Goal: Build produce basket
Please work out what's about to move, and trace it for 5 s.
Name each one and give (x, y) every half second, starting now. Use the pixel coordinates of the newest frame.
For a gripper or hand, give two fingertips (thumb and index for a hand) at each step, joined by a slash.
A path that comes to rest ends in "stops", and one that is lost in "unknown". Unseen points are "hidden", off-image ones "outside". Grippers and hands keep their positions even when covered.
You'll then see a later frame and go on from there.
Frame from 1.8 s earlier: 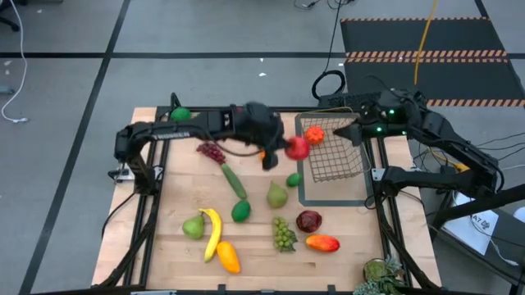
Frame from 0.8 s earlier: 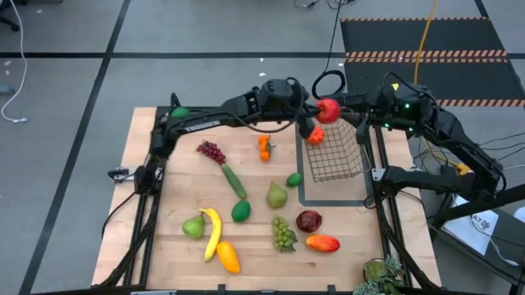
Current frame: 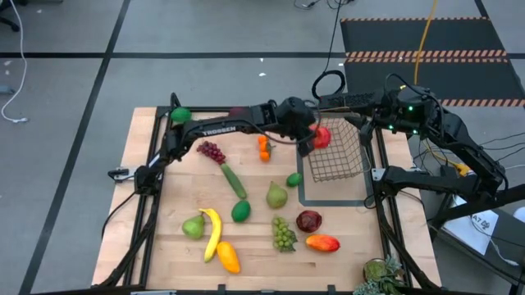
bright red pomegranate: (320, 137) (322, 157) (326, 158) (339, 155) (337, 152) (336, 152) (337, 152) hidden (337, 152) stops
robot's left gripper: (316, 136)/(316, 136) (316, 159)/(316, 159) (315, 158)/(315, 159) (315, 154)/(318, 160) (303, 147)/(305, 151) (260, 144)/(260, 144) (231, 162)/(231, 162) (229, 168)/(230, 169) (230, 179)/(231, 180) (239, 192)/(239, 193) (249, 204)/(250, 205)
robot's right gripper: (344, 118)/(349, 110) (343, 118)/(348, 110) (343, 118)/(348, 110) (347, 121)/(352, 113) (351, 125)/(356, 118) (344, 127)/(348, 127) (312, 137)/(318, 136) (307, 199)/(311, 193) (325, 225)/(324, 211) (322, 239)/(314, 220) (324, 236)/(316, 218)

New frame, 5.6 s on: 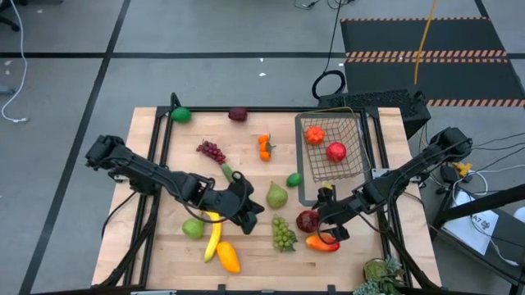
dark red apple: (308, 221) (307, 220) (305, 217) (302, 214) (298, 210) (311, 173) (327, 128) (340, 91) (343, 87) (346, 83) (353, 79)
robot's left gripper: (264, 209)/(264, 210) (266, 205)/(266, 206) (265, 204)/(266, 205) (264, 205)/(265, 206) (257, 203)/(258, 204) (255, 202)/(256, 203) (256, 176)/(257, 177) (251, 158)/(251, 160) (251, 153)/(252, 154) (251, 152)/(251, 153) (251, 146)/(251, 147)
robot's right gripper: (319, 232)/(312, 211) (317, 229)/(310, 207) (310, 232)/(304, 211) (306, 232)/(302, 213) (302, 226)/(298, 206) (300, 188)/(295, 172) (318, 132)/(308, 121) (345, 102)/(329, 91) (346, 98)/(332, 85) (342, 102)/(338, 79) (340, 97)/(351, 69)

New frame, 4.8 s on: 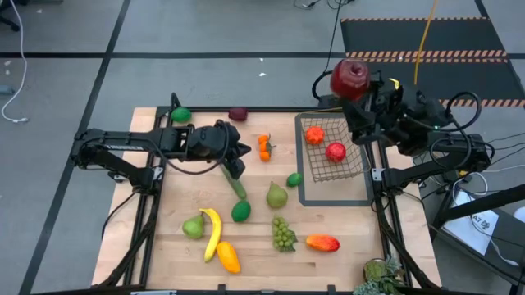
dark red apple: (350, 79) (356, 78) (357, 77) (344, 80) (328, 84) (315, 89) (309, 98) (315, 120) (330, 144) (327, 157) (324, 161)
robot's left gripper: (251, 148)/(251, 149) (251, 146)/(251, 147) (251, 146)/(251, 147) (251, 146)/(251, 147) (251, 151)/(251, 152) (247, 155)/(247, 156) (244, 162)/(245, 163) (243, 155)/(243, 156) (242, 145)/(242, 146) (241, 137)/(241, 138) (244, 141)/(245, 141)
robot's right gripper: (342, 97)/(346, 71) (342, 93)/(358, 65) (344, 94)/(357, 65) (349, 90)/(353, 66) (340, 90)/(334, 74) (314, 95)/(301, 93) (307, 101)/(299, 102) (305, 122)/(312, 121) (329, 149)/(346, 147) (317, 164)/(332, 163) (317, 167)/(330, 163)

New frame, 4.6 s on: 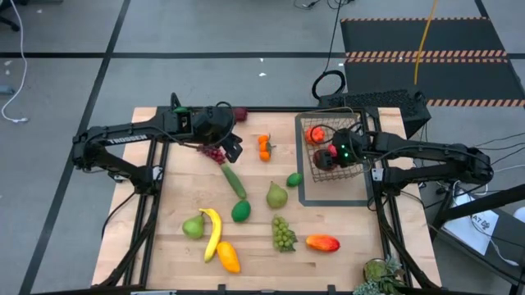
robot's left gripper: (241, 140)/(242, 141) (243, 139)/(244, 140) (243, 118)/(243, 119) (236, 103)/(237, 104) (232, 95)/(232, 96) (234, 98)/(234, 99) (237, 101)/(242, 109) (239, 103)/(249, 116) (237, 104)/(249, 116) (244, 117)/(253, 129) (243, 115)/(249, 129)
robot's right gripper: (317, 164)/(332, 163) (317, 168)/(330, 164) (314, 162)/(329, 164) (312, 154)/(325, 161) (312, 119)/(319, 128) (313, 118)/(320, 127) (311, 122)/(319, 128) (307, 136)/(314, 139) (306, 144)/(312, 146) stops

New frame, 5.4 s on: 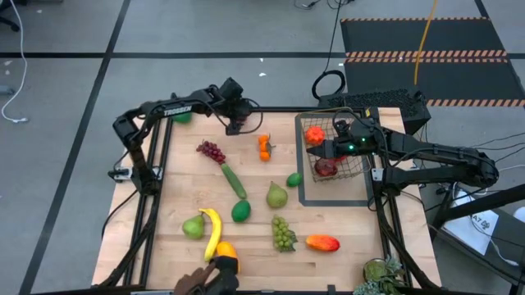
oblong maroon fruit: (238, 114) (238, 114) hidden hidden hidden hidden hidden (260, 100) (262, 107) (263, 114) (262, 118)
human hand: (215, 284)/(214, 264) (216, 278)/(214, 256) (217, 277)/(215, 257) (221, 281)/(218, 262) (225, 292)/(218, 279) outside outside outside outside outside outside
robot's left gripper: (244, 108)/(244, 125) (242, 107)/(242, 123) (242, 110)/(242, 125) (245, 110)/(245, 124) (248, 111)/(252, 126) (250, 111)/(259, 124) (259, 100)/(266, 106) (261, 82)/(260, 81) (266, 91)/(265, 97) (270, 104)/(269, 113) (272, 109)/(272, 118)
robot's right gripper: (307, 150)/(315, 150) (307, 150)/(315, 150) (307, 150)/(315, 149) (307, 150)/(315, 150) (307, 151)/(315, 149) (307, 150)/(315, 146) (305, 141)/(313, 138) (307, 115)/(304, 107) (271, 117)/(270, 113) (266, 126)/(266, 120) (266, 124)/(266, 118)

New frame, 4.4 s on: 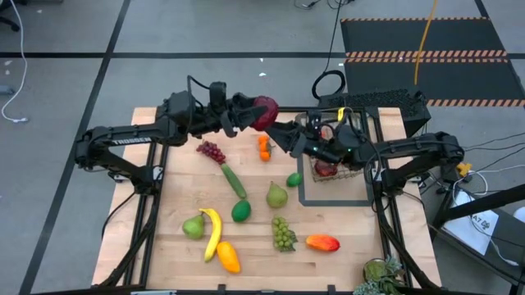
oblong maroon fruit: (263, 113) (263, 118) (262, 122) (272, 128) (288, 134) (305, 140) (308, 141) (311, 143) (314, 144) (317, 142) (317, 137)
robot's left gripper: (270, 101)/(268, 109) (272, 109)/(272, 118) (271, 106)/(271, 112) (257, 91)/(257, 98) (242, 96)/(247, 103) (246, 144)/(249, 150) (240, 182)/(240, 191) (240, 176)/(242, 184) stops
robot's right gripper: (265, 126)/(266, 121) (267, 125)/(267, 118) (264, 126)/(263, 120) (270, 134)/(264, 128) (300, 132)/(291, 123) (314, 145)/(303, 135) (318, 159)/(308, 140) (315, 162)/(311, 136) (315, 160)/(317, 131) (320, 156)/(319, 128) (322, 148)/(317, 126)

